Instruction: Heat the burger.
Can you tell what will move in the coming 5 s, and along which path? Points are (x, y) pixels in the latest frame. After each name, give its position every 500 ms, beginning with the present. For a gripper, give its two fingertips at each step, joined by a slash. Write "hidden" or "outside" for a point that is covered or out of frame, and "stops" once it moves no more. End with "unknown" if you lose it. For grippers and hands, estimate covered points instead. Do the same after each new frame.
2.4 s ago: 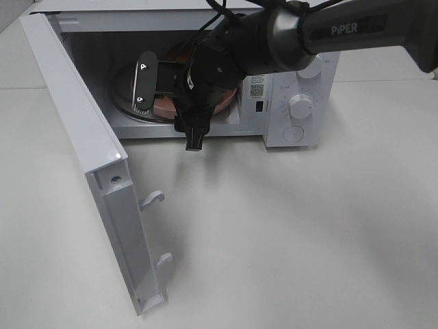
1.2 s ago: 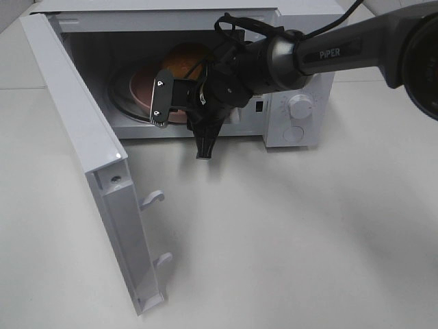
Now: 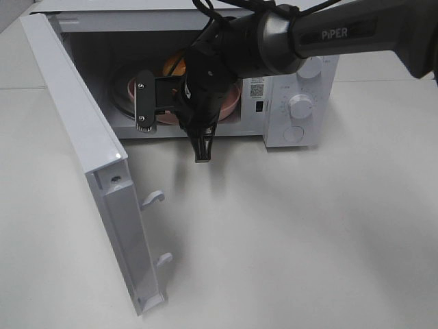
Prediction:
pink plate: (184, 96) (184, 107) (194, 122) (244, 148) (295, 175) (348, 195) (405, 192) (408, 178) (418, 177) stops
burger: (192, 75) (193, 83) (203, 95) (252, 123) (302, 151) (353, 173) (413, 173) (420, 162) (425, 165) stops
right gripper: (194, 108)/(194, 120) (201, 120)/(201, 132) (217, 135)/(217, 148) (270, 165)/(269, 179) (323, 194)/(321, 209) (376, 217)/(374, 232) (431, 210)/(428, 225) (412, 196)/(409, 210) (410, 191)/(405, 208) (413, 182)/(400, 212) outside

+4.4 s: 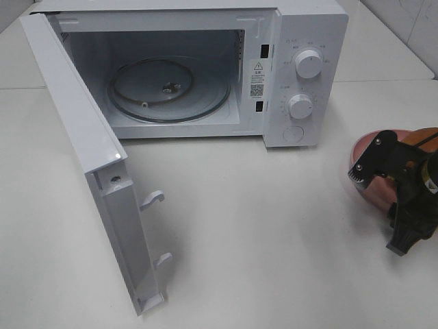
white microwave door: (92, 156) (92, 156) (92, 156) (92, 156) (92, 156) (92, 156) (92, 156) (92, 156) (92, 156) (97, 154) (107, 149)

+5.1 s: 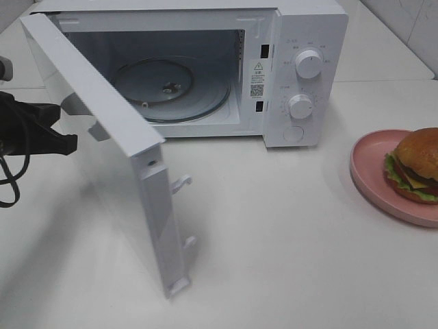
white microwave door: (109, 148) (127, 125) (145, 102) (159, 84) stops
left gripper: (60, 108)/(59, 116) (117, 95)/(116, 103) (175, 82)/(174, 90) (225, 71)/(223, 79) (241, 69)/(242, 76) outside outside outside outside outside outside

